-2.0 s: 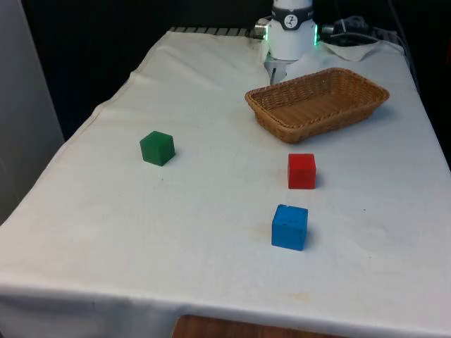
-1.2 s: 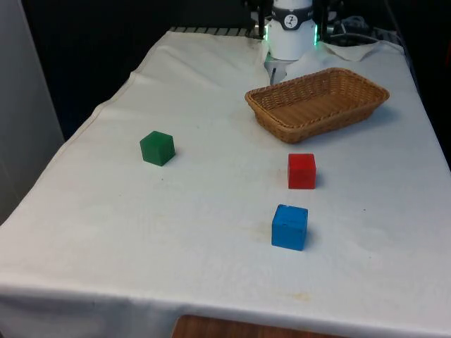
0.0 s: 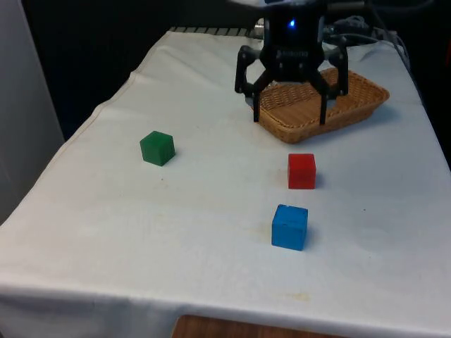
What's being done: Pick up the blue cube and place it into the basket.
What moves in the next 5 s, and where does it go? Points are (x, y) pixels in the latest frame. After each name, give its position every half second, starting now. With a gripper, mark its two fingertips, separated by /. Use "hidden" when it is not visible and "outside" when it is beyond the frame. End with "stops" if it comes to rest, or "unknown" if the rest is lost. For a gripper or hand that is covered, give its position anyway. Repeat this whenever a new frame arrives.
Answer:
blue cube: (290, 227) (290, 227) (290, 227) (290, 227) (290, 227) (290, 227) (290, 227) (292, 216) (293, 193) (293, 170) (293, 152)
black two-finger gripper: (256, 120)/(322, 123) (256, 159)/(320, 163) (256, 190)/(318, 195) (257, 210)/(316, 214) (259, 218)/(317, 223) (262, 225)/(317, 229) (269, 227)/(311, 231) (274, 217)/(311, 220) (274, 195)/(313, 197) (274, 171)/(313, 174) (275, 154)/(312, 156)

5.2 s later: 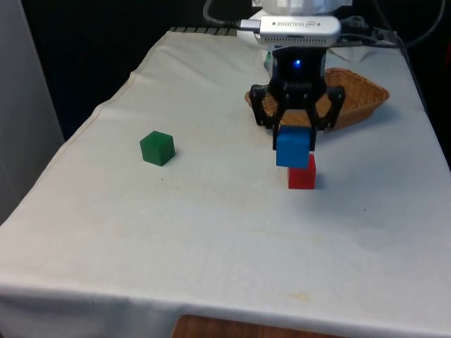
blue cube: (293, 146) (294, 134) (296, 121) (296, 113) (296, 109) (296, 104) (295, 99) (294, 98) (292, 103) stops
black two-finger gripper: (275, 149)/(312, 150) (277, 136)/(313, 137) (279, 124)/(313, 124) (280, 115)/(313, 115) (281, 110)/(313, 111) (281, 104)/(312, 105) (280, 99)/(310, 100) (280, 100)/(309, 100) (279, 104)/(307, 104) (276, 104)/(309, 104) (272, 101)/(312, 102)

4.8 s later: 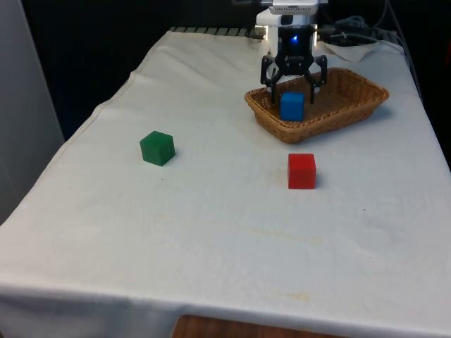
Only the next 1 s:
black two-finger gripper: (273, 102)/(311, 103) (271, 99)/(313, 101) (270, 86)/(314, 87)

